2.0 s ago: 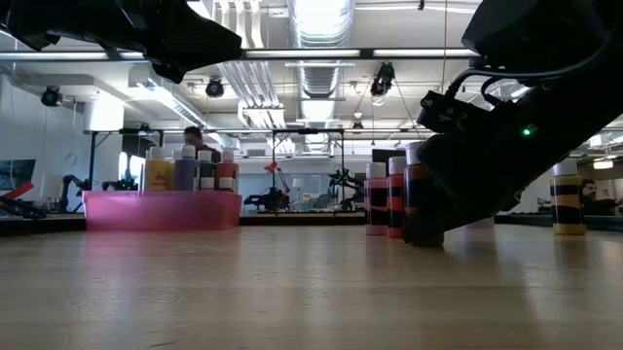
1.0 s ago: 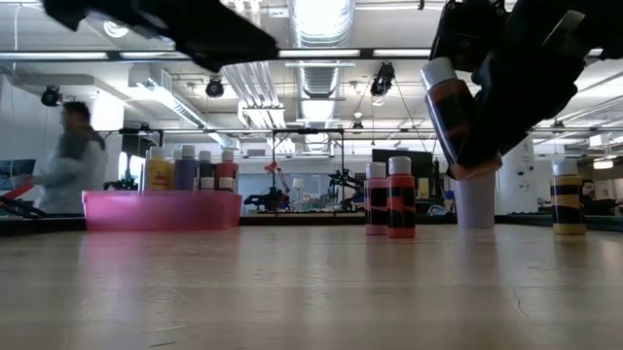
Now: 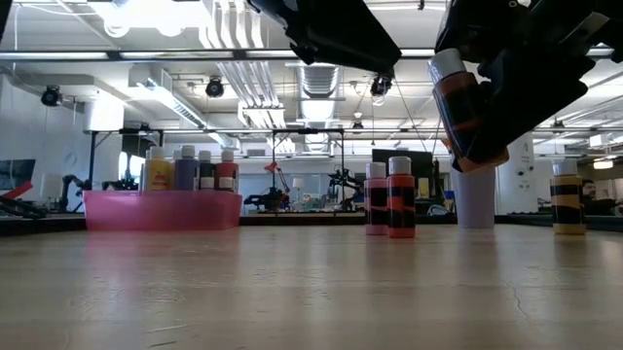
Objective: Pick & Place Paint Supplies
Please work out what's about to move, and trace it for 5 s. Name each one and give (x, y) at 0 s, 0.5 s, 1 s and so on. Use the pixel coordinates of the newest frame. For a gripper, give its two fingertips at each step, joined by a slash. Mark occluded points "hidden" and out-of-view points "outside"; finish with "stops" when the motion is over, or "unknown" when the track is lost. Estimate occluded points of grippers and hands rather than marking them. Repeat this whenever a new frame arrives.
orange paint bottle with black tape: (465, 111) (447, 92) (425, 94) (409, 97) (401, 103) (394, 107) (394, 108) (394, 107) (392, 108) (390, 109) (389, 116)
robot's left gripper: (385, 67)/(393, 57) (396, 65)/(402, 45) (398, 61)/(404, 41) (391, 71)/(396, 53) (381, 84)/(384, 67) (380, 84)/(381, 64) (381, 81)/(381, 67) (385, 76)/(386, 58) (384, 79)/(384, 59) (383, 77)/(383, 65) (376, 84)/(375, 73)
robot's right gripper: (467, 162)/(457, 169) (444, 145)/(435, 150) (421, 138)/(414, 143) (405, 155)/(398, 156) (398, 164)/(390, 165) (396, 162)/(388, 162) (397, 162)/(389, 162) (390, 162)/(383, 162) (390, 162)/(383, 162) (391, 162)/(384, 163) (399, 162)/(386, 164)

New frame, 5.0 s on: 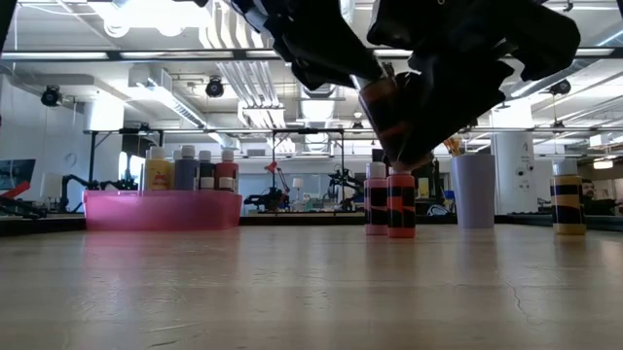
orange paint bottle with black tape: (389, 116) (325, 119) (273, 122) (220, 125) (218, 151) (221, 172) (220, 193) (220, 202) stops
robot's left gripper: (376, 84)/(375, 73) (323, 90)/(323, 84) (258, 69)/(260, 66) (217, 103)/(222, 102) (212, 131)/(220, 130) (215, 152)/(224, 151) (213, 174)/(222, 175) (216, 186)/(226, 187) (218, 185)/(228, 186) (216, 183)/(228, 184) (220, 173)/(235, 174)
robot's right gripper: (399, 162)/(386, 164) (427, 173)/(412, 176) (440, 212)/(426, 207) (429, 165)/(423, 176) (437, 133)/(431, 149) (437, 134)/(431, 147) (438, 148)/(431, 160) stops

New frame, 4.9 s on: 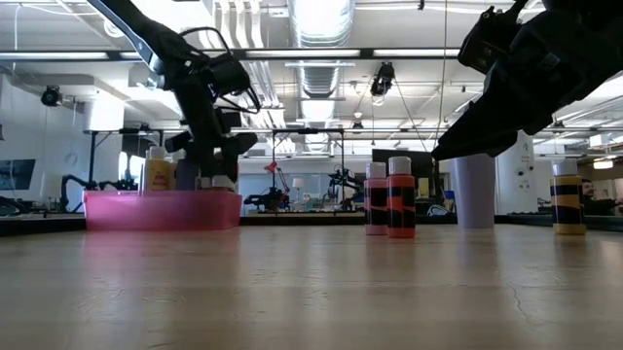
robot's left gripper: (218, 179)/(233, 181) (232, 141)/(246, 138) (260, 103)/(271, 92) (285, 69)/(292, 54) stops
robot's right gripper: (437, 148)/(432, 158) (438, 148)/(432, 159) (443, 150)/(436, 160) (449, 179)/(449, 182) (440, 188)/(444, 190) (438, 192)/(443, 198) (425, 221)/(429, 222) (409, 241)/(420, 240) (399, 238)/(413, 235) (392, 236)/(405, 234) (385, 232)/(399, 231)

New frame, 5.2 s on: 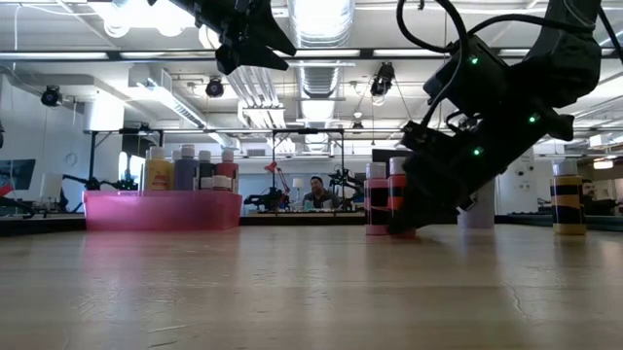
red paint bottle with black tape: (402, 197) (402, 197) (402, 193) (408, 172) (410, 149) (412, 126) (413, 122) (417, 130) (416, 129) (414, 128) (412, 125)
robot's left gripper: (285, 68)/(293, 54) (285, 68)/(293, 54) (285, 68)/(293, 54) (281, 82)/(289, 70) (293, 89)/(296, 74) (326, 82)/(320, 69) (366, 88)/(363, 76) (392, 101)/(392, 89) (404, 97)/(404, 84) (408, 93)/(408, 79) (408, 97)/(408, 82)
robot's right gripper: (387, 233)/(399, 232) (391, 234)/(397, 233) (391, 237)/(395, 237) (397, 205)/(399, 208) (403, 176)/(401, 183) (409, 167)/(405, 174) (411, 164)/(407, 171) (415, 173)/(411, 179) (414, 173)/(410, 178) (413, 171)/(409, 177) (412, 169)/(407, 175)

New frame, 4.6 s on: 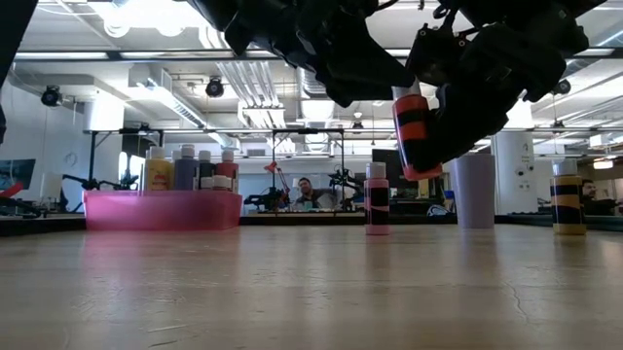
red paint bottle with black tape: (414, 127) (412, 125) (407, 120) (407, 119) (408, 119) (410, 120) (393, 132) (372, 147) (322, 160) (275, 141) (237, 144)
robot's left gripper: (408, 93)/(408, 79) (408, 96)/(409, 82) (407, 99)/(407, 85) (407, 96)/(408, 84) (409, 93)/(409, 79) (408, 92)/(407, 83) (406, 94)/(406, 85) (387, 115)/(387, 108) (331, 142)/(332, 140) (278, 119)/(280, 117) (237, 122)/(242, 120)
robot's right gripper: (413, 171)/(409, 177) (411, 169)/(407, 175) (403, 158)/(399, 164) (405, 160)/(400, 166) (407, 162)/(402, 168) (407, 162)/(402, 168) (408, 162)/(402, 169) (437, 184)/(426, 193) (459, 221)/(452, 223) (430, 207)/(431, 208) (411, 193)/(416, 195)

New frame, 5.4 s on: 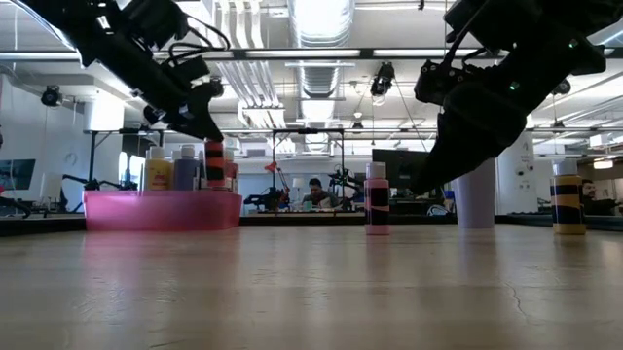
red paint bottle with black tape: (214, 160) (199, 170) (198, 182) (201, 196) (201, 202) stops
robot's left gripper: (214, 139)/(220, 138) (198, 146)/(206, 147) (195, 158)/(204, 159) (198, 174)/(207, 176) (198, 184)/(207, 185) (196, 184)/(208, 185) (204, 177)/(217, 178) (207, 170)/(220, 171) (220, 139)/(232, 136) (256, 104)/(261, 92) (263, 87)/(263, 72)

